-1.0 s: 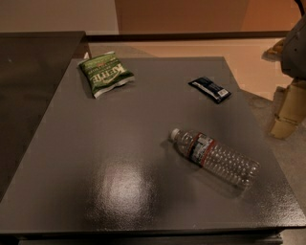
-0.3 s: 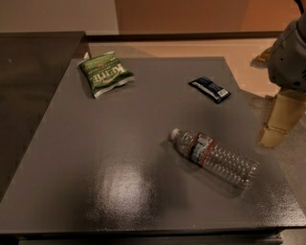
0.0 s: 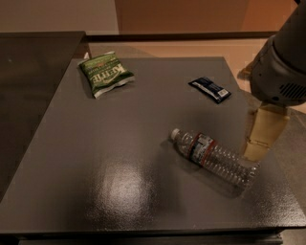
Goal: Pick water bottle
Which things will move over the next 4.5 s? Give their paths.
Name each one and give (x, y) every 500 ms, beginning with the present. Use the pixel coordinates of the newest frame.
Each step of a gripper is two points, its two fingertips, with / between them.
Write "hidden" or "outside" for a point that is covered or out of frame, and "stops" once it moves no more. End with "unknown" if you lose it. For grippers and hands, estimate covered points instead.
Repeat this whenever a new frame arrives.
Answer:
clear plastic water bottle: (216, 158) (216, 158) (216, 158) (216, 158) (216, 158) (216, 158) (216, 154) (215, 145) (211, 127) (209, 116)
robot gripper: (248, 163)/(240, 76) (224, 172)/(231, 91) (207, 177)/(223, 106) (203, 183)/(221, 121) (200, 187)/(219, 131) (203, 178)/(217, 145) (206, 169)/(215, 146) (206, 159)/(213, 137) (203, 141)/(210, 121) (202, 132)/(208, 111)

